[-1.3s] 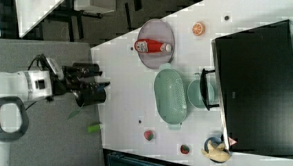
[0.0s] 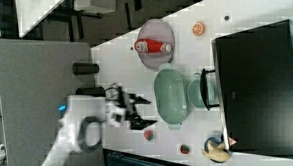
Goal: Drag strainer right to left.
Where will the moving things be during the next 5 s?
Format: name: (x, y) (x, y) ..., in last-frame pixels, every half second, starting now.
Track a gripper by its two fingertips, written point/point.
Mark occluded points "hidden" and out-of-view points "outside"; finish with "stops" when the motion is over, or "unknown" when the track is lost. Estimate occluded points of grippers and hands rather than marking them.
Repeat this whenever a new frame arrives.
green oval strainer: (170, 96) (170, 96) (170, 96) (165, 97) (160, 97) (152, 98) (143, 99) (133, 100) (127, 101) (124, 100) (123, 100)
robot gripper: (152, 102)/(157, 121) (161, 92)/(166, 110) (169, 82)/(173, 101) (164, 86)/(168, 104) (160, 91)/(163, 108) (152, 93)/(154, 109) (143, 94)/(144, 109) (133, 95)/(135, 109) (127, 94)/(128, 109) (118, 91)/(120, 106) (102, 83)/(107, 100)

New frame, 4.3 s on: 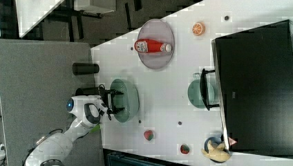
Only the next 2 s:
robot gripper: (124, 94)/(125, 108) (108, 86)/(112, 102) (91, 78)/(99, 96) (75, 70)/(86, 90) (116, 73)/(131, 100)

